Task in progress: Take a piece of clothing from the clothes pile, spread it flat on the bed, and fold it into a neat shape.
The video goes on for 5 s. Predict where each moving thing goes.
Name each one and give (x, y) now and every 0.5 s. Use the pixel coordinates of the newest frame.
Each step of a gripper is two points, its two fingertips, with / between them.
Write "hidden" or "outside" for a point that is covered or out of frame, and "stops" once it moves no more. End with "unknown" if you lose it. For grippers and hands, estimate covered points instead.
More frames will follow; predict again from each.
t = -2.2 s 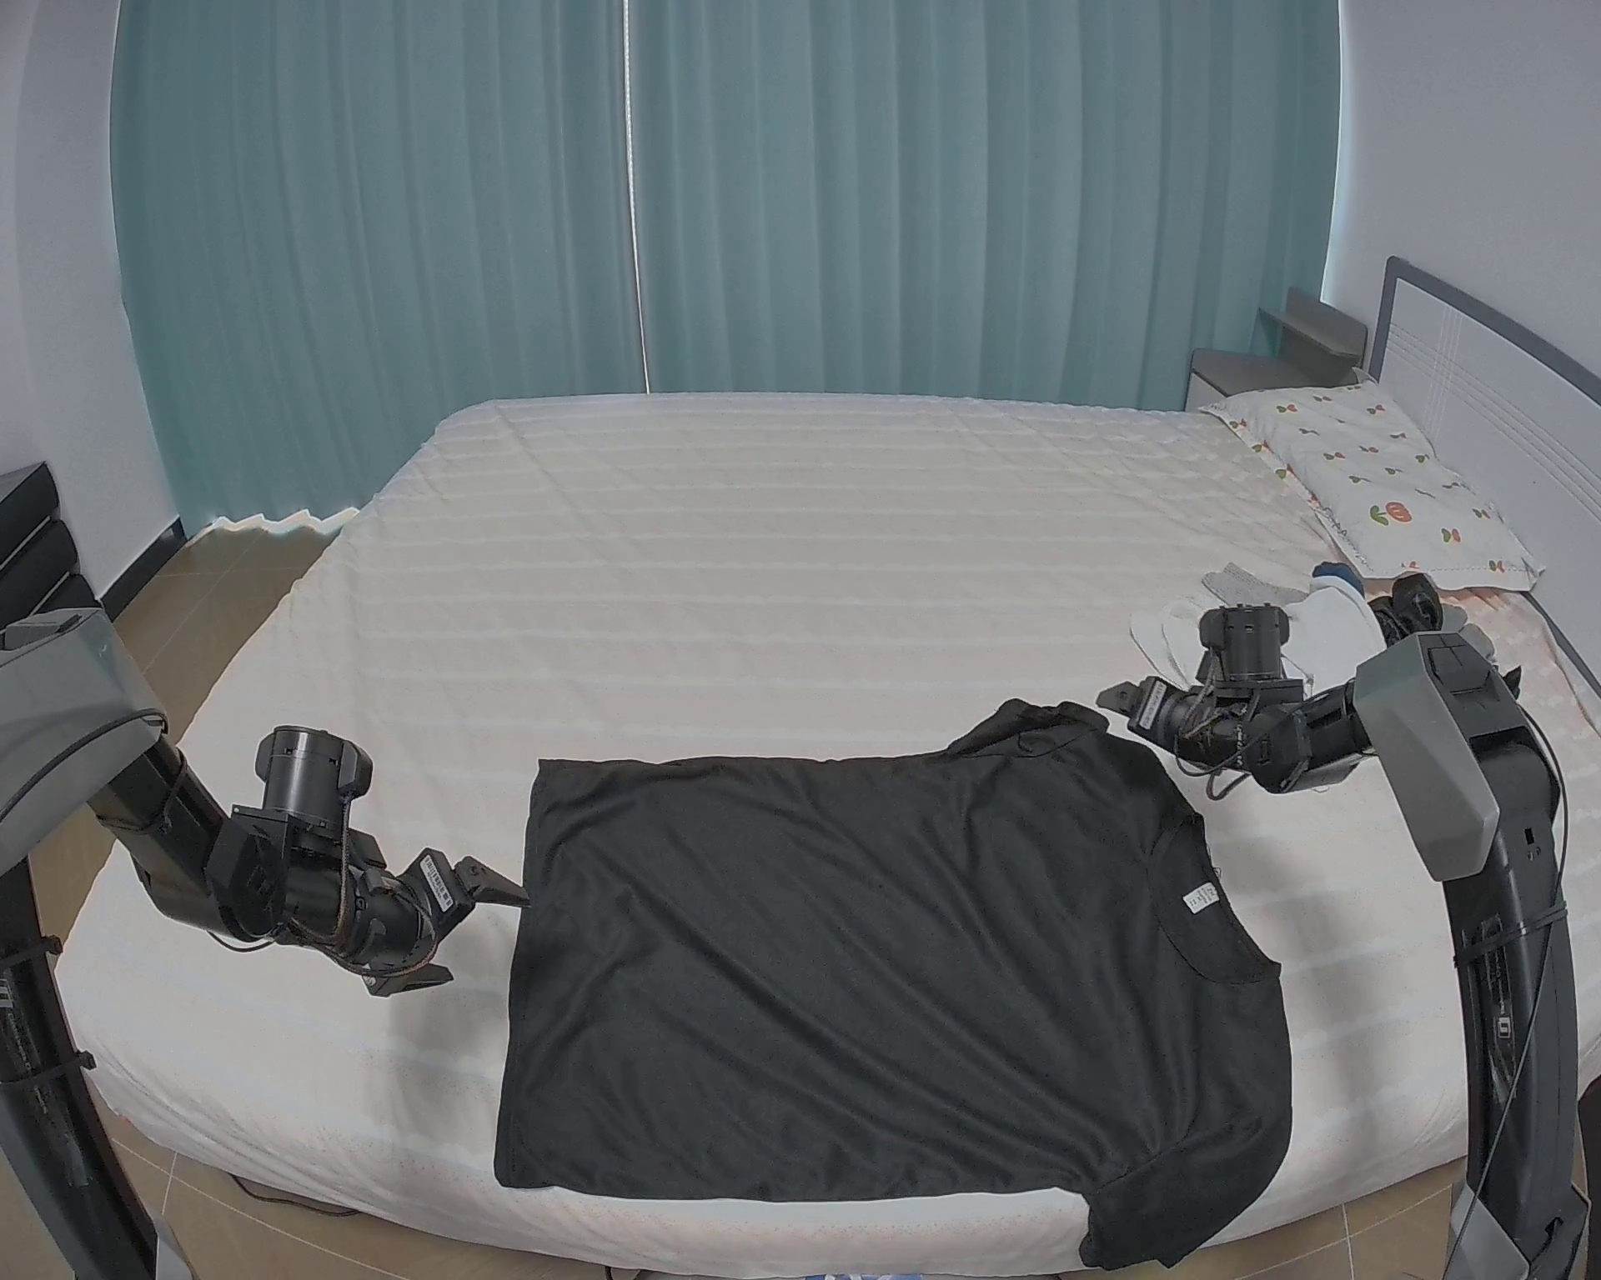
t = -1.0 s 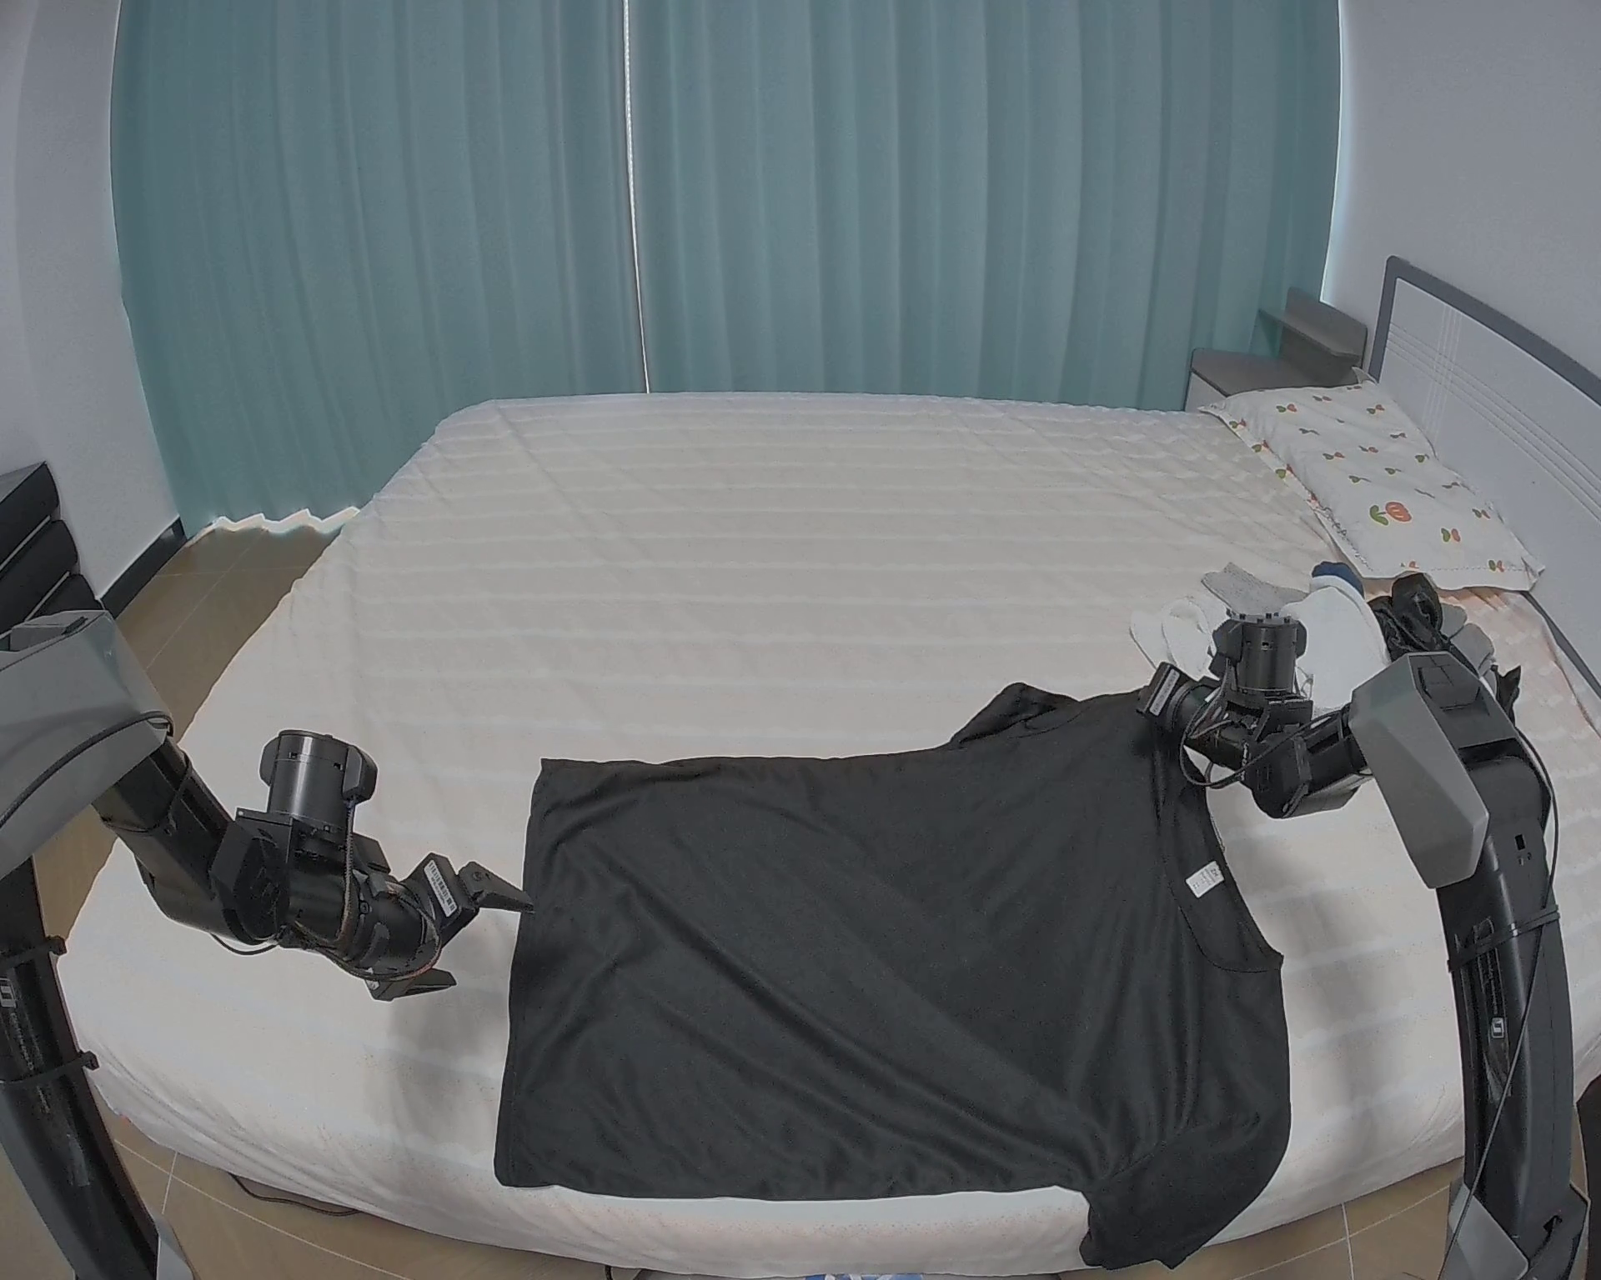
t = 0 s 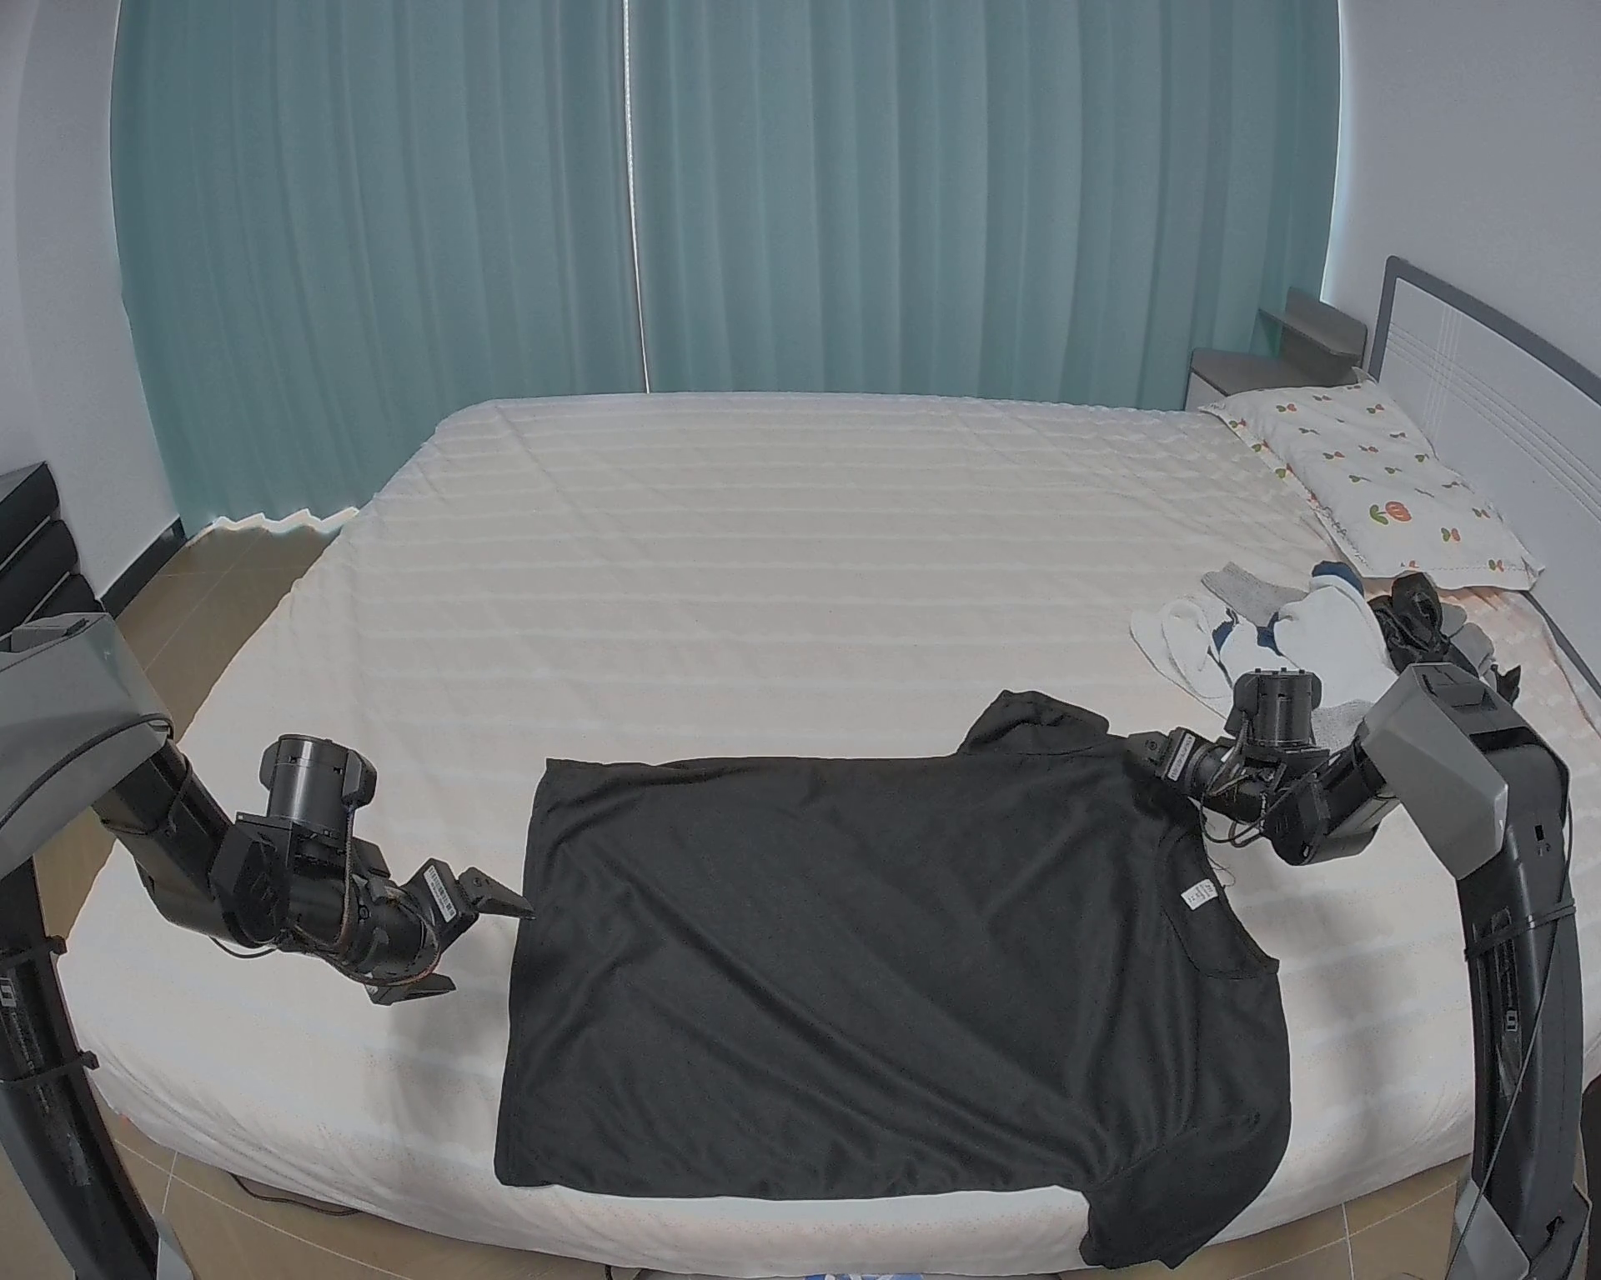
black T-shirt: (910, 973) (906, 924) (901, 875) (901, 861) (901, 860) (901, 860) (901, 860) (903, 857) (903, 855) (903, 855) (901, 841)
robot's left gripper: (456, 982)/(531, 911) (467, 1000)/(550, 938) (505, 1045)/(599, 999) (512, 1020)/(610, 982) (528, 1026)/(631, 995) (524, 1020)/(627, 990) (570, 1010)/(581, 1006) (569, 954)/(574, 950) (562, 938)/(567, 933) stops
robot's right gripper: (1136, 735)/(1204, 771) (1165, 795)/(1233, 843) (1163, 832)/(1223, 903) (1158, 845)/(1215, 915) (1155, 856)/(1211, 927) (1154, 857)/(1210, 928) (1161, 870)/(1219, 938) (1200, 926)/(1265, 970) (1211, 942)/(1276, 983) (1224, 950)/(1239, 958) (1226, 868)/(1229, 870)

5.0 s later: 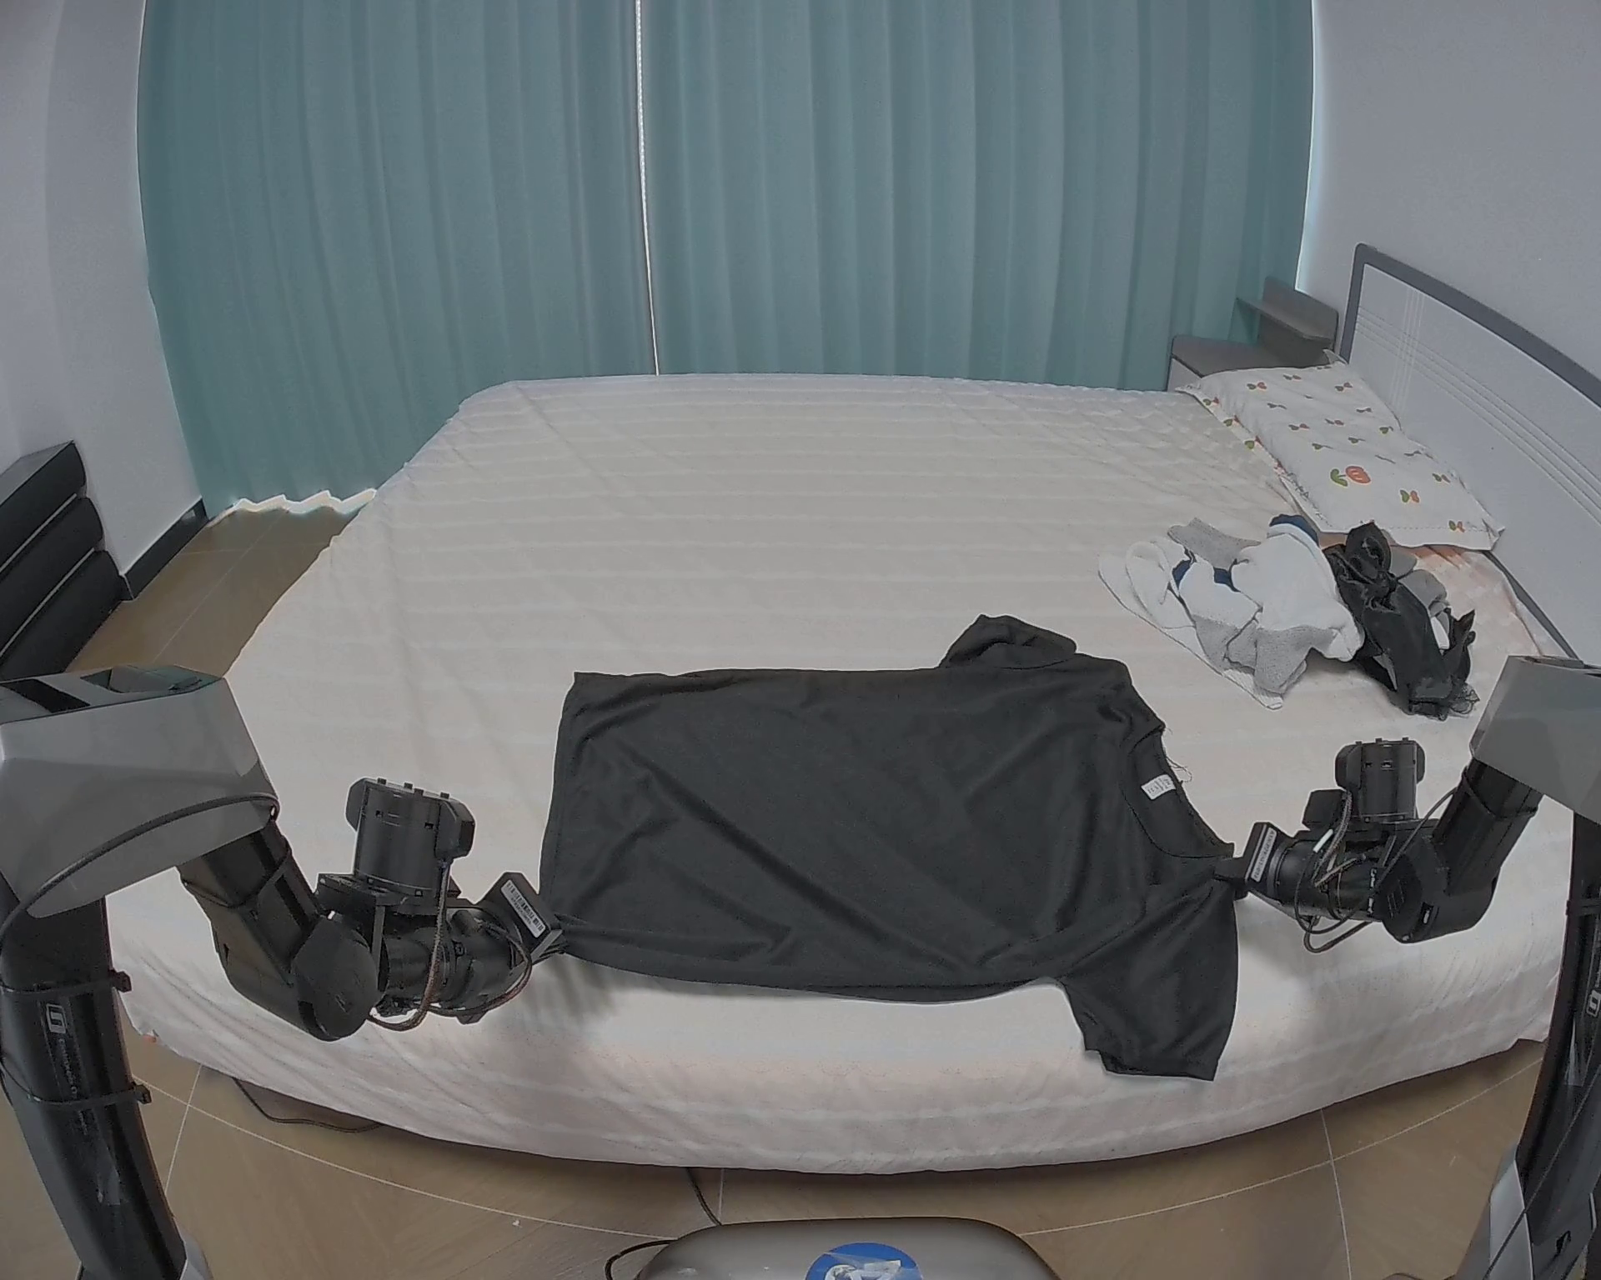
black T-shirt: (901, 840) (901, 840) (901, 840) (901, 840) (901, 842) (901, 846) (901, 850) (901, 871) (897, 900) (894, 893) (892, 867)
robot's left gripper: (558, 943)/(562, 939) (558, 944)/(562, 940) (558, 945)/(562, 940) (558, 944)/(562, 940) (558, 944)/(562, 939) (557, 944)/(562, 939) (542, 972)/(547, 968) (522, 1040)/(528, 1037) (495, 1095)/(502, 1094) (486, 1082)/(493, 1081) (500, 936)/(505, 933)
robot's right gripper: (1225, 863)/(1228, 865) (1193, 850)/(1257, 888) (1195, 925)/(1260, 949) (1167, 940)/(1230, 961) (1184, 953)/(1213, 963) (1215, 972)/(1218, 973) (1258, 991)/(1261, 992) (1264, 1009)/(1267, 1009) (1266, 1053)/(1270, 1053) (1268, 1032)/(1272, 1031) (1261, 946)/(1264, 946)

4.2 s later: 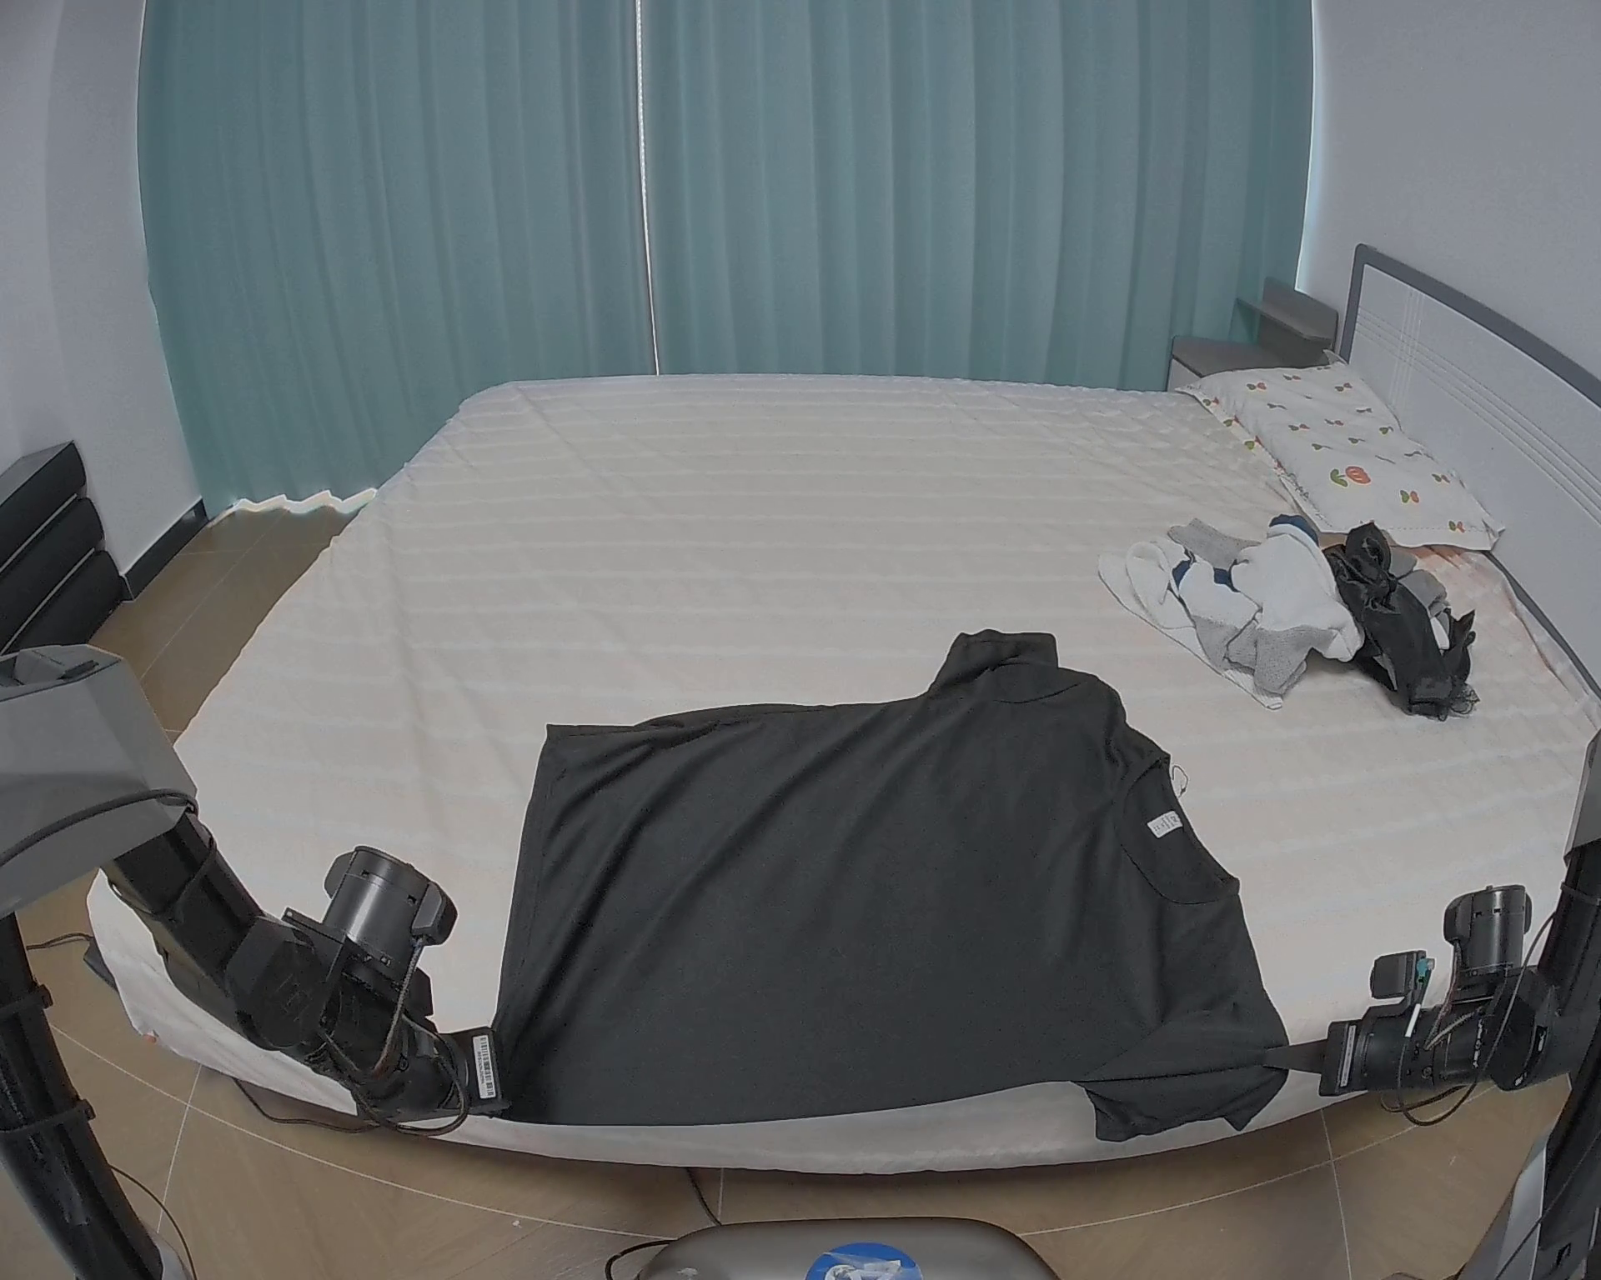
black T-shirt: (896, 910) (894, 884) (891, 858) (888, 845) stops
robot's left gripper: (487, 1107)/(494, 1106) (493, 1043)/(500, 1041) (502, 906)/(507, 902) (507, 897)/(512, 892) (512, 882)/(516, 878) (526, 868)/(531, 864) (541, 864)/(546, 860) (545, 867)/(550, 863) (509, 904)/(582, 836) (499, 893)/(570, 814) (588, 898)/(673, 825)
robot's right gripper: (1270, 1051)/(1274, 1051) (1270, 995)/(1273, 995) (1256, 925)/(1259, 925) (1234, 875)/(1237, 876) (1224, 863)/(1227, 864) (1222, 858)/(1225, 859) (1200, 847)/(1203, 848) (1183, 855)/(1186, 856) (1159, 842)/(1215, 868) (1202, 793)/(1252, 839) (1204, 800)/(1254, 846)

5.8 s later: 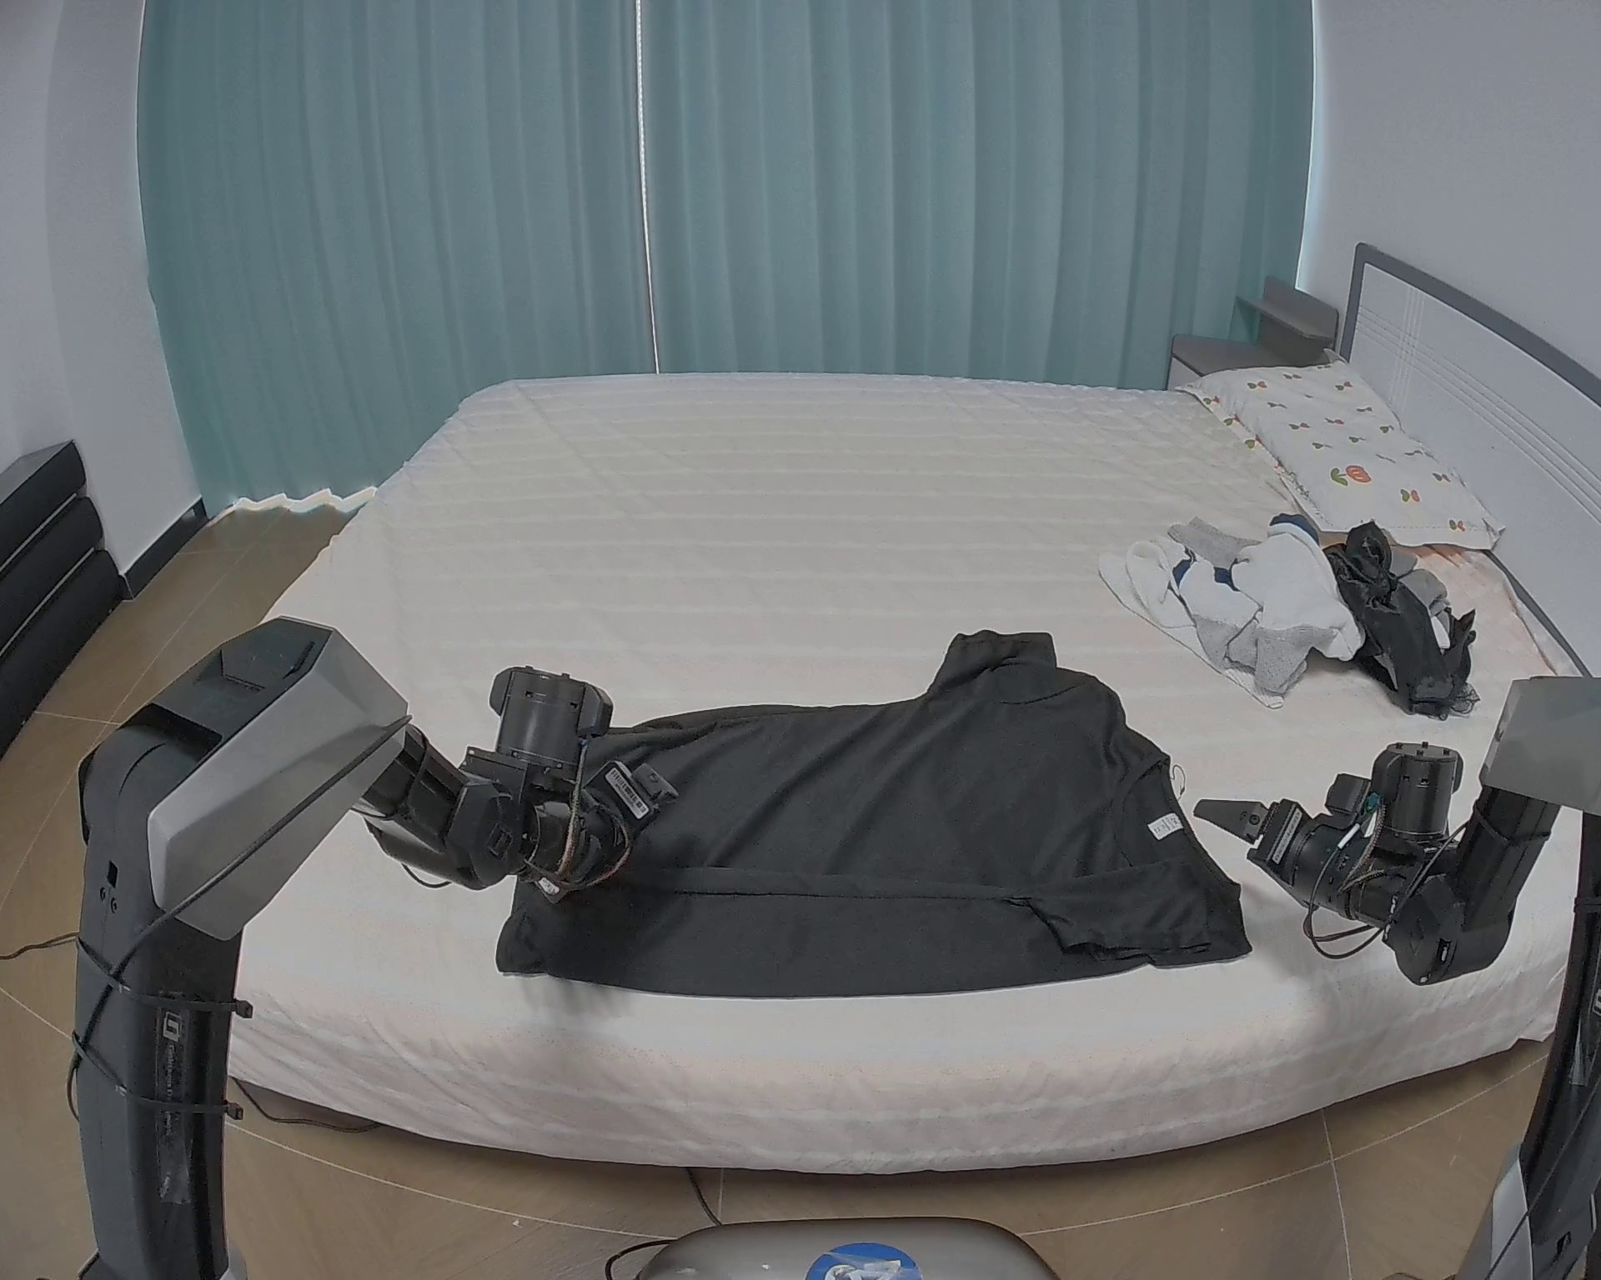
black T-shirt: (888, 838) (888, 838) (888, 838) (888, 848) (888, 868) (888, 891) (888, 913) stops
robot's left gripper: (591, 868)/(668, 796) (566, 846)/(633, 768) (496, 857)/(557, 776) (471, 895)/(526, 807) (468, 928)/(527, 842) (467, 1005)/(551, 965) (475, 1029)/(561, 998) (496, 1064)/(501, 1063) (479, 1083)/(485, 1083) (432, 1039)/(522, 1004) (488, 960)/(567, 910)
robot's right gripper: (1204, 802)/(1254, 847) (1199, 813)/(1250, 859) (1194, 825)/(1245, 868) (1182, 817)/(1233, 874) (1067, 842)/(1134, 896) (1064, 863)/(1130, 915) (1083, 873)/(1147, 924) (1094, 878)/(1154, 930) stops

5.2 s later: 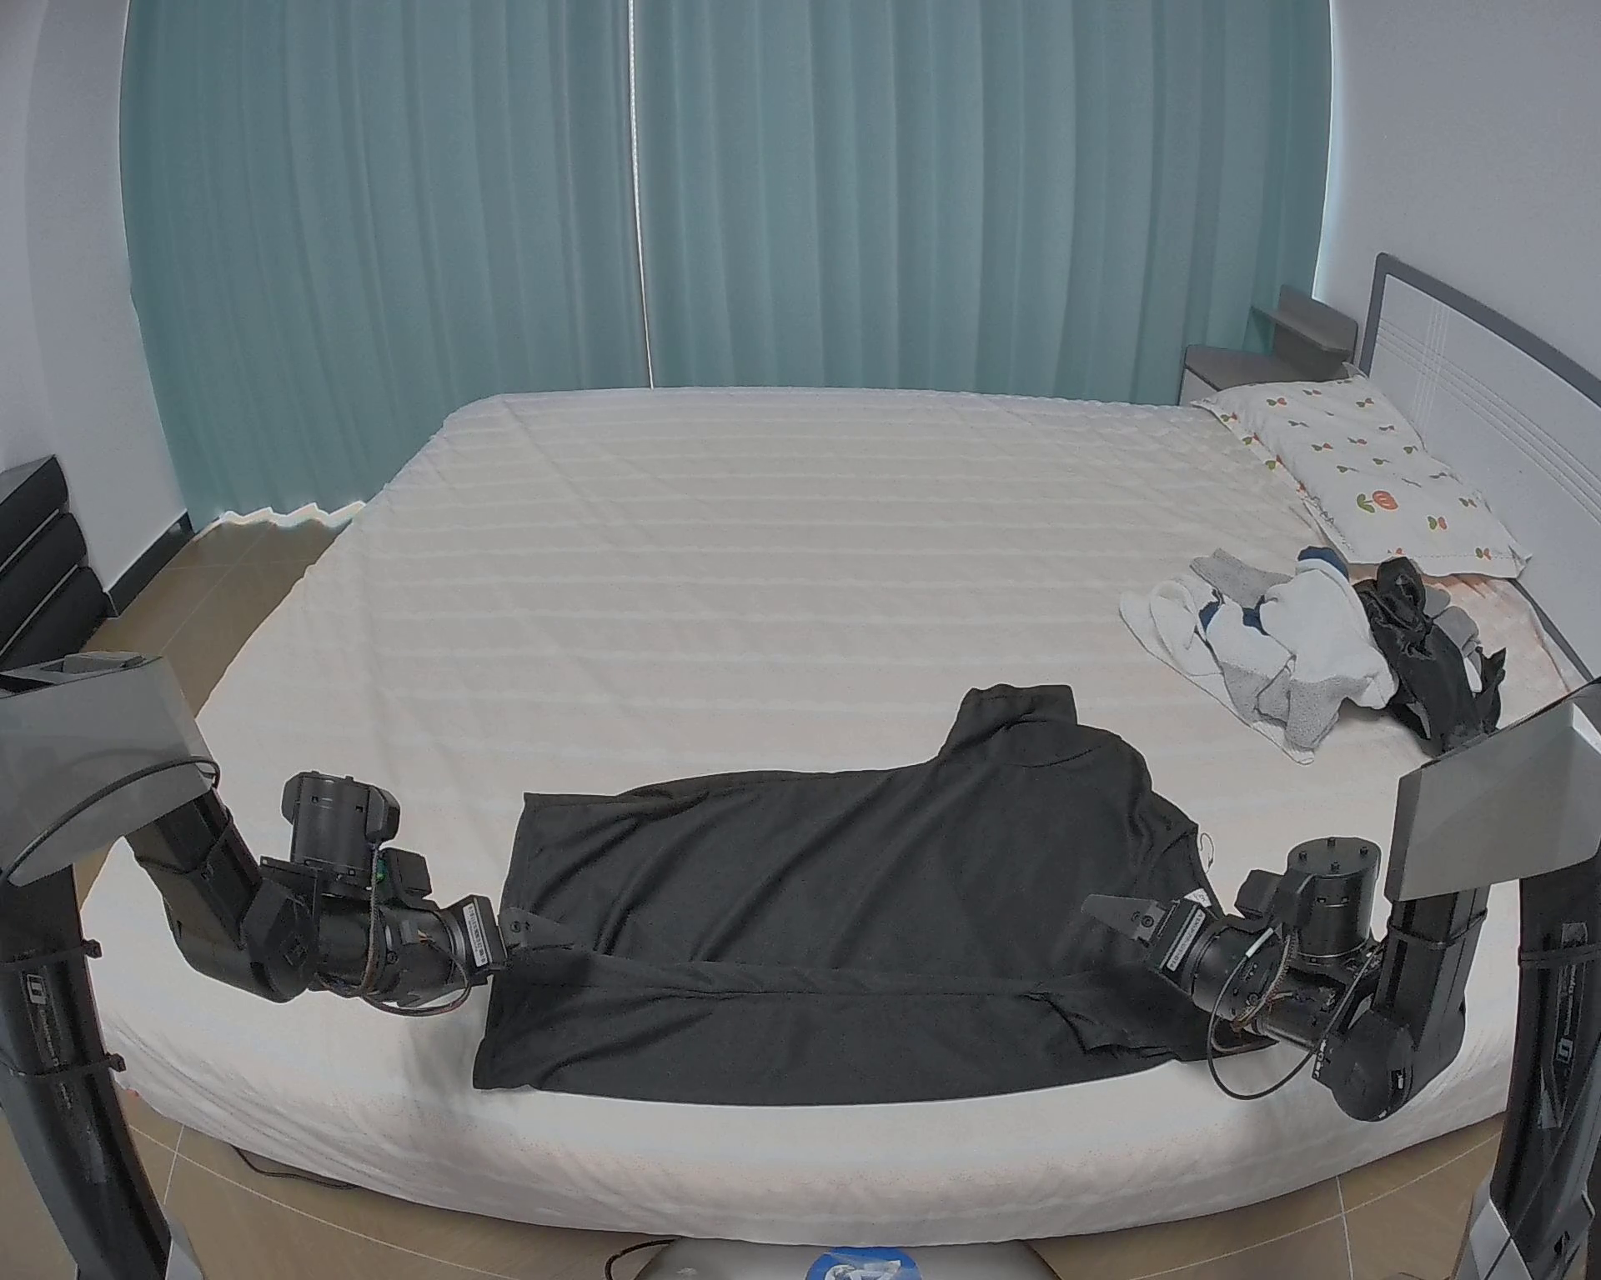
robot's left gripper: (487, 974)/(570, 938) (496, 982)/(581, 953) (526, 984)/(549, 979) (519, 976)/(524, 975) (513, 950)/(518, 948) (516, 954)/(521, 952) (516, 954)/(522, 952) (516, 955)/(521, 953) (505, 961)/(510, 959) (486, 979)/(492, 978) (467, 1030)/(473, 1028)
robot's right gripper: (1093, 896)/(1154, 946) (1091, 900)/(1153, 948) (1090, 897)/(1153, 946) (1100, 902)/(1164, 949) (1153, 877)/(1217, 911) (1175, 900)/(1230, 927) (1153, 932)/(1211, 948) (1193, 944)/(1195, 945) (1225, 931)/(1228, 932) (1261, 909)/(1263, 911) (1284, 910)/(1286, 912)

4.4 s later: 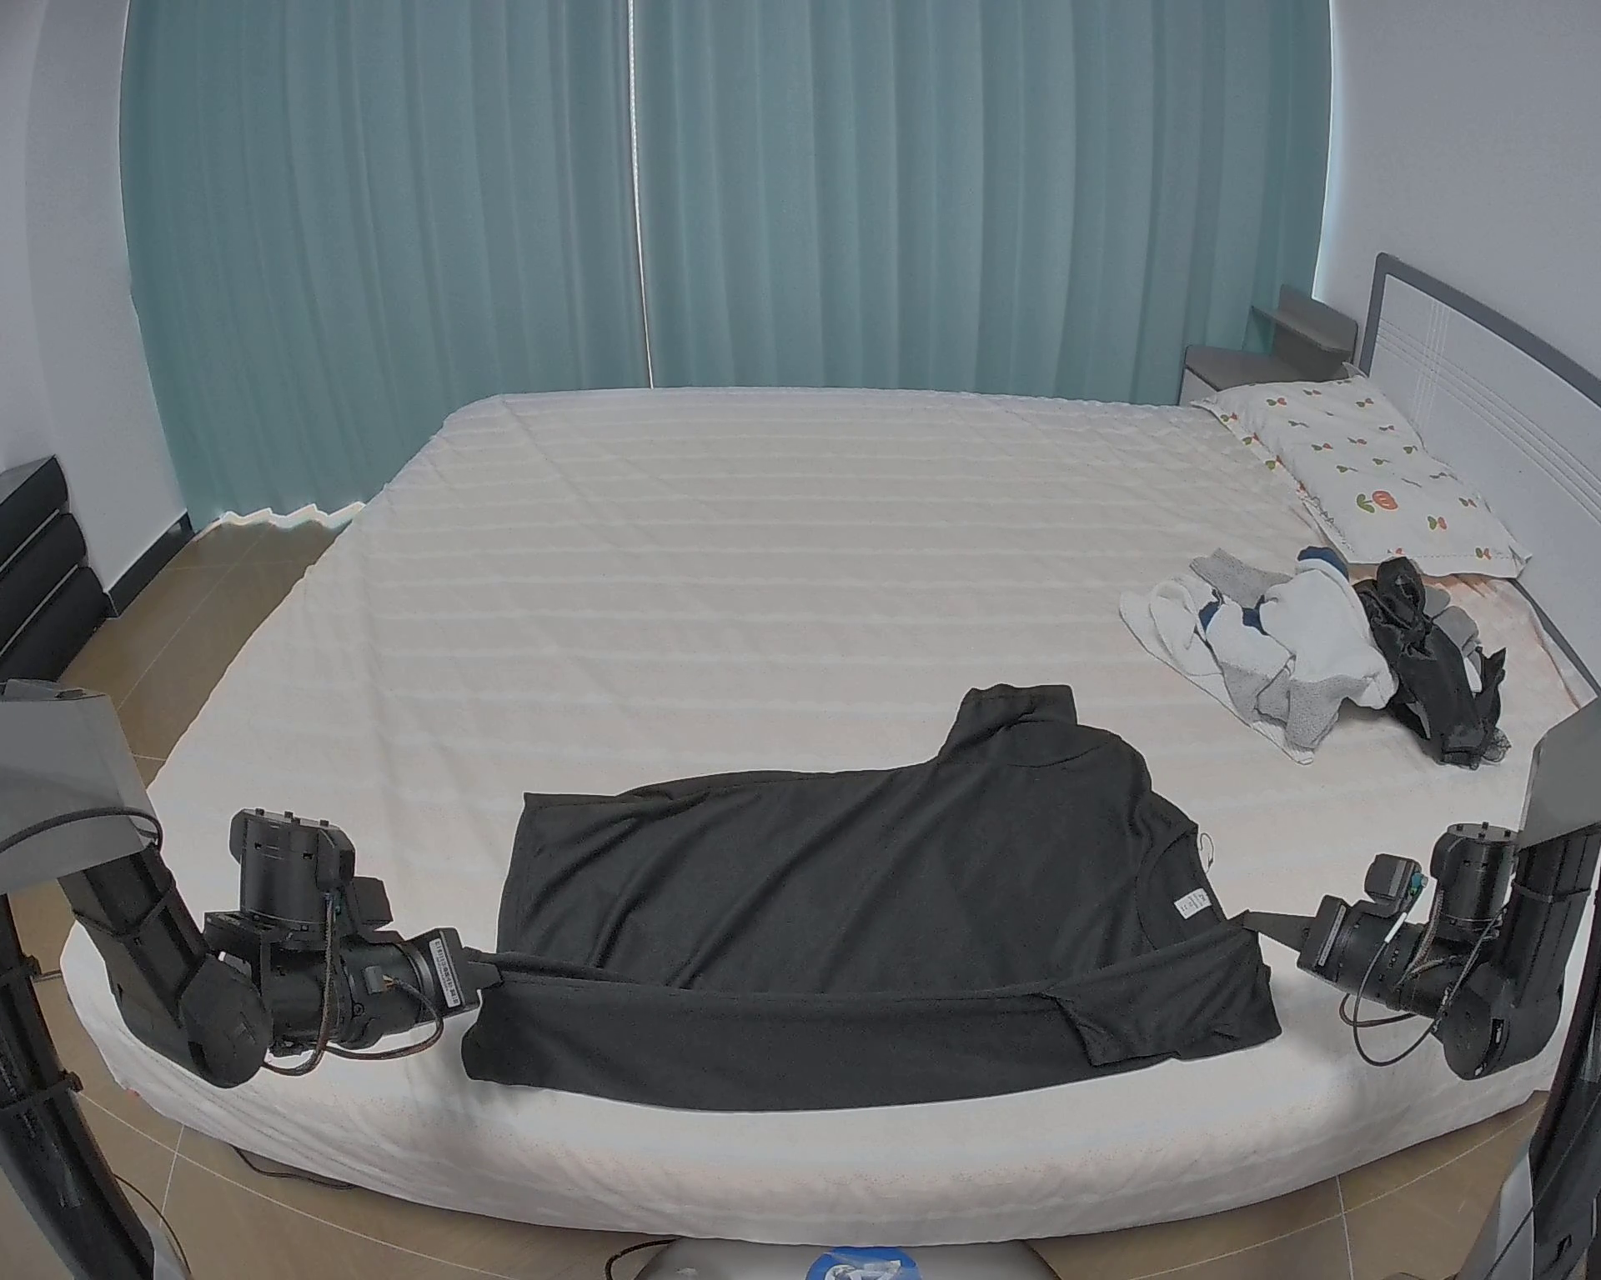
black T-shirt: (888, 920) (888, 922) (888, 918) (888, 918) (888, 918) (888, 918) (888, 918) (888, 925) (888, 955) stops
robot's left gripper: (490, 975)/(496, 973) (471, 1033)/(477, 1031) (470, 998)/(476, 996) (501, 971)/(507, 969) (515, 979)/(521, 976) (523, 969)/(529, 967) (488, 995)/(582, 950) (475, 989)/(554, 918) (467, 941)/(544, 867) (486, 819)/(558, 752) (506, 821)/(580, 773)
robot's right gripper: (1254, 913)/(1257, 914) (1282, 906)/(1284, 908) (1281, 891)/(1283, 893) (1229, 900)/(1232, 902) (1202, 896)/(1205, 898) (1207, 895)/(1210, 897) (1190, 864)/(1234, 911) (1226, 809)/(1252, 877) (1227, 810)/(1254, 878) (1217, 825)/(1247, 890) (1211, 840)/(1245, 902)

